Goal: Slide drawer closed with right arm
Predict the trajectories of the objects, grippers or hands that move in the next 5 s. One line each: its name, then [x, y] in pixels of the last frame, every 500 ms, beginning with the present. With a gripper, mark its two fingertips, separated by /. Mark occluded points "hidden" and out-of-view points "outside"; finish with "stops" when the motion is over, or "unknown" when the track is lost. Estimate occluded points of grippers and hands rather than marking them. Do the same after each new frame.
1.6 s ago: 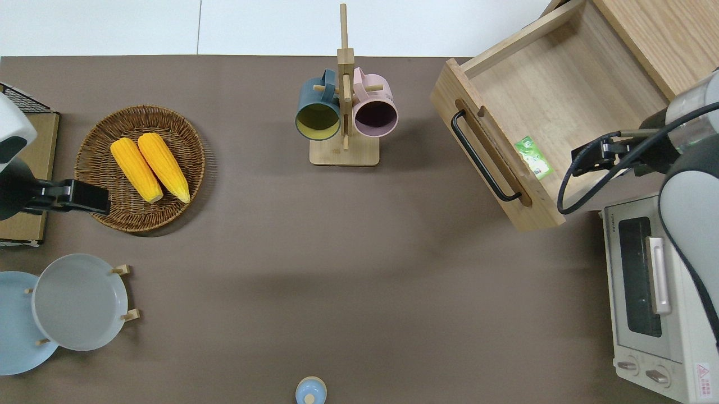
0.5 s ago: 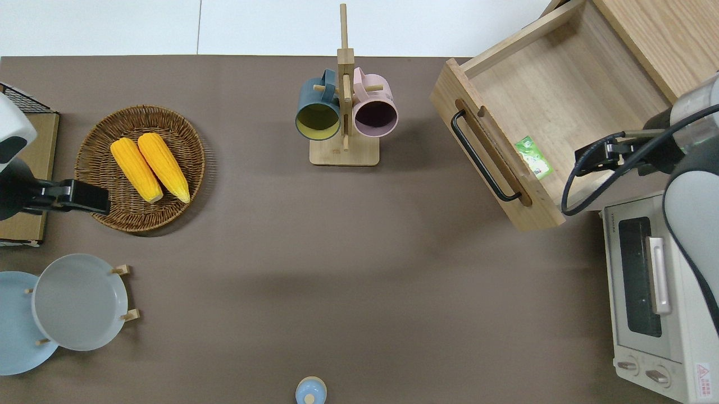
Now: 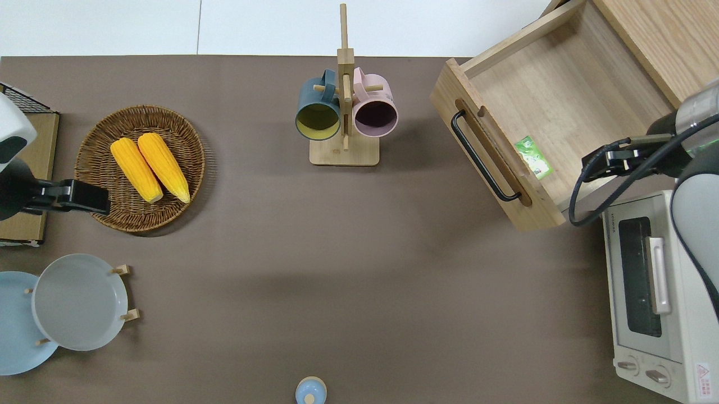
right gripper: [583, 159]/[585, 173] [599, 159]/[601, 172] [609, 160]/[611, 171] [584, 164]/[586, 174] [558, 167]/[561, 177] [515, 171]/[518, 180] [472, 175]/[475, 182] [457, 172]/[460, 179] [461, 166]/[464, 173] [466, 160]/[470, 167] [480, 152]/[483, 159]

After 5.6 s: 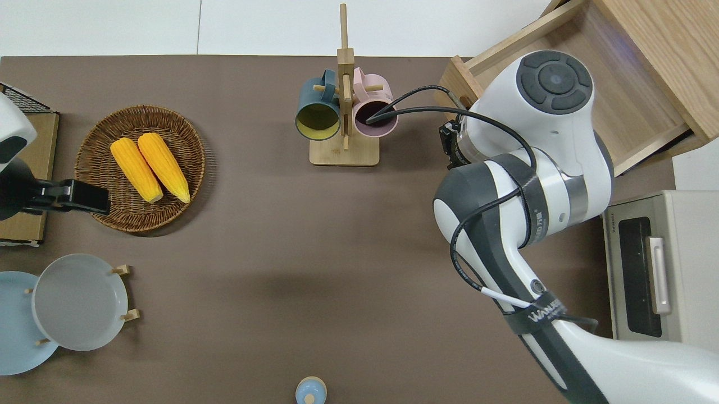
wooden drawer with black handle: [558, 112] [578, 100] [603, 85] [629, 69] [655, 53] [676, 41] stops
right gripper: [495, 144]/[499, 150] [517, 131]/[520, 138] [542, 116]/[546, 123] [568, 101]/[572, 108] [595, 86]/[599, 93] [614, 77]/[617, 83] [617, 75]/[620, 82] [609, 80]/[612, 87] [597, 86]/[601, 93] [586, 93]/[589, 99] [578, 118]/[582, 125]

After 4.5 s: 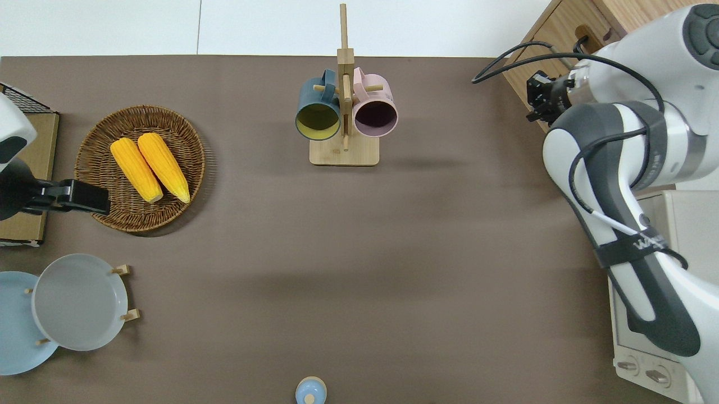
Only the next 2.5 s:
right gripper: [585, 93]/[589, 100] [578, 119]/[581, 127] [590, 140]/[593, 150] [597, 155]/[599, 166] [577, 156]/[579, 170] [561, 157]/[563, 172]

